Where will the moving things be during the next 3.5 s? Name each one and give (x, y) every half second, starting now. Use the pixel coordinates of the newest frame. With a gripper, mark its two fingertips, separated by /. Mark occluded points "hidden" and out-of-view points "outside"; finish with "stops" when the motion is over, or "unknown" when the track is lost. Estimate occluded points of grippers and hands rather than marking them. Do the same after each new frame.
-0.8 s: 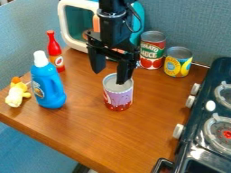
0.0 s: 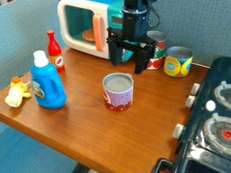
purple and red can: (118, 92) (118, 92) (118, 92) (114, 96) (107, 102) (101, 108) stops
black robot gripper: (115, 65)/(138, 73) (117, 65)/(139, 74) (119, 66)/(140, 75) (115, 71)/(135, 81) (106, 81)/(127, 90) (97, 90)/(119, 100) (95, 92)/(118, 102) (87, 76)/(110, 86)

